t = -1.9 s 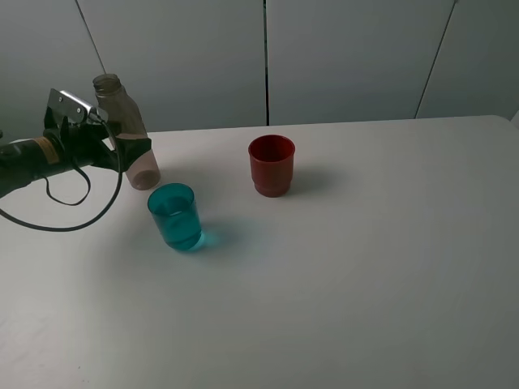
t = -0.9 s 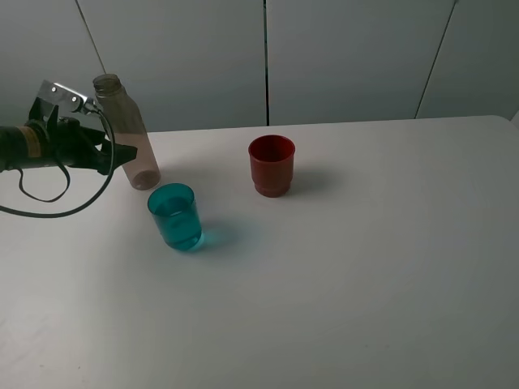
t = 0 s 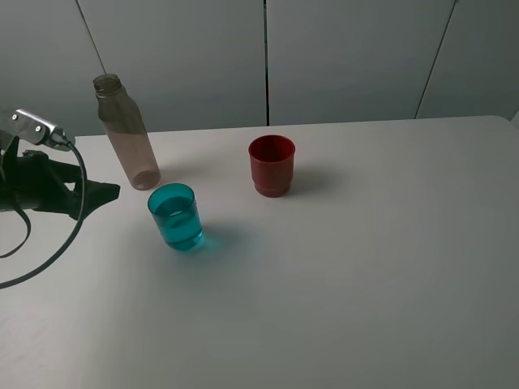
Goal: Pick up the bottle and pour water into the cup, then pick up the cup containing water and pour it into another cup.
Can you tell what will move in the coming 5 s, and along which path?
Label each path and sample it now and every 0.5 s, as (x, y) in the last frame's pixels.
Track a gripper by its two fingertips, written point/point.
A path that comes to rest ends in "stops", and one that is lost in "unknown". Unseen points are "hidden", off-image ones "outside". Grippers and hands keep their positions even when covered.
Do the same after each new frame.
black two-finger gripper: (120, 190)/(86, 172) (117, 212)/(81, 189) (119, 229)/(84, 203) (122, 244)/(90, 216) (123, 249)/(91, 218) (123, 251)/(92, 217) (134, 256)/(109, 220) (143, 252)/(121, 214) (152, 251)/(132, 213) (157, 243)/(137, 207) (160, 239)/(141, 204)

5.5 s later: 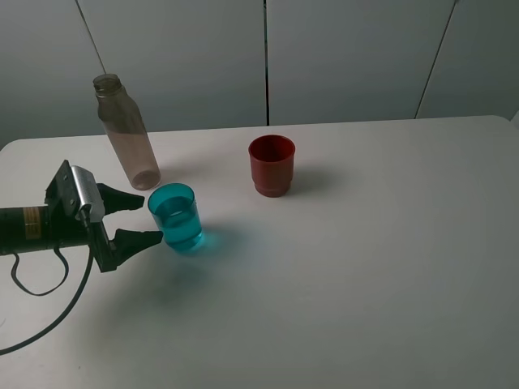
black two-finger gripper: (163, 235)/(144, 200) (168, 236)/(150, 201) (175, 239)/(157, 204) (178, 242)/(160, 206) (185, 238)/(166, 203) (192, 235)/(172, 200) (196, 232)/(176, 199) (198, 231)/(179, 200) (200, 230)/(181, 200) stops

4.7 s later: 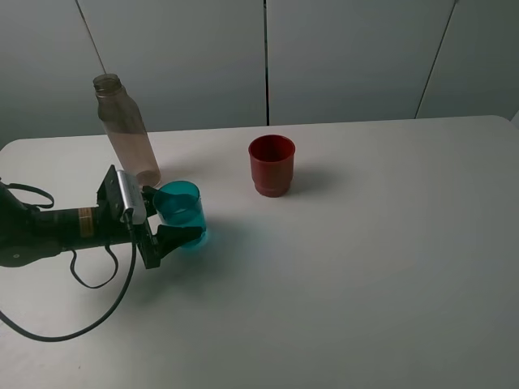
teal translucent cup: (181, 214) (179, 212) (174, 186) (178, 168) (180, 141) (183, 108) (195, 95) (204, 99) (212, 104) (218, 106) (224, 104)
black two-finger gripper: (203, 231)/(184, 201) (201, 227)/(183, 199) (199, 200)/(178, 173) (204, 181)/(180, 158) (207, 153)/(182, 133) (208, 122)/(183, 102) (219, 110)/(196, 88) (227, 115)/(206, 91) (234, 122)/(214, 97) (237, 126)/(221, 99) (241, 124)/(228, 95)

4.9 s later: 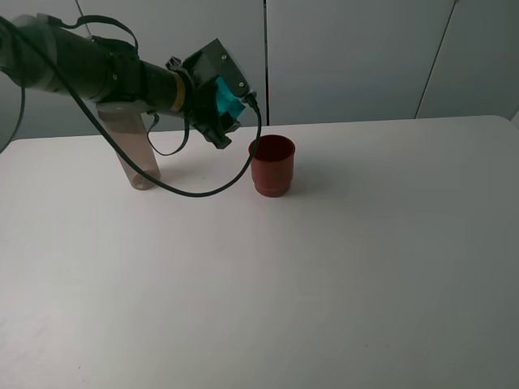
teal translucent cup: (223, 105) (230, 101) (232, 102) (234, 103) stops
black two-finger gripper: (240, 125)/(227, 96) (243, 120)/(234, 91) (242, 123)/(235, 90) (241, 125)/(236, 89) (239, 126)/(236, 88) (237, 126)/(235, 86) (234, 126)/(234, 84) (232, 126)/(234, 83) (233, 126)/(237, 82) (232, 126)/(240, 82) (228, 126)/(241, 81)

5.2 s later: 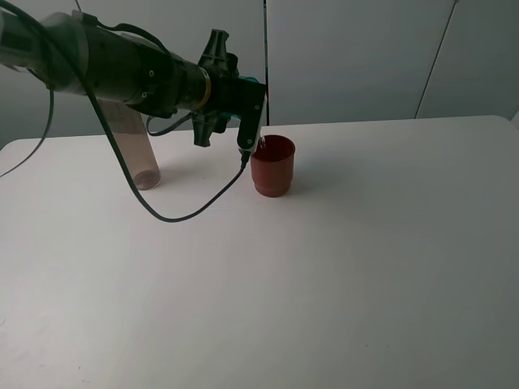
teal translucent cup: (235, 100) (237, 100) (238, 101) (239, 101) (240, 101) (243, 101) (252, 97) (270, 80) (294, 99) (313, 137) (324, 178)
black two-finger gripper: (226, 126)/(241, 81) (227, 126)/(243, 80) (228, 126)/(246, 79) (228, 125)/(249, 77) (226, 125)/(252, 76) (229, 125)/(256, 76) (243, 122)/(259, 74) (276, 108)/(264, 63) (308, 126)/(292, 84) (330, 163)/(317, 124) (337, 205)/(332, 165)

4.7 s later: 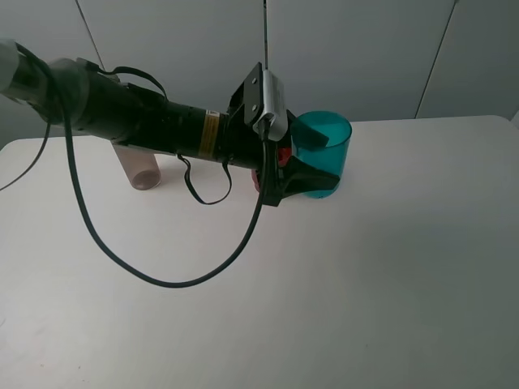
teal translucent cup: (322, 153) (324, 191) (324, 207) (324, 224) stops
black two-finger gripper: (339, 180)/(328, 141) (336, 220)/(334, 179) (333, 236)/(335, 196) (330, 252)/(336, 214) (331, 252)/(337, 214) (332, 247)/(338, 208) (333, 241)/(340, 200) (333, 236)/(342, 191) (340, 214)/(347, 167) (350, 155)/(345, 113) (339, 54)/(315, 22)

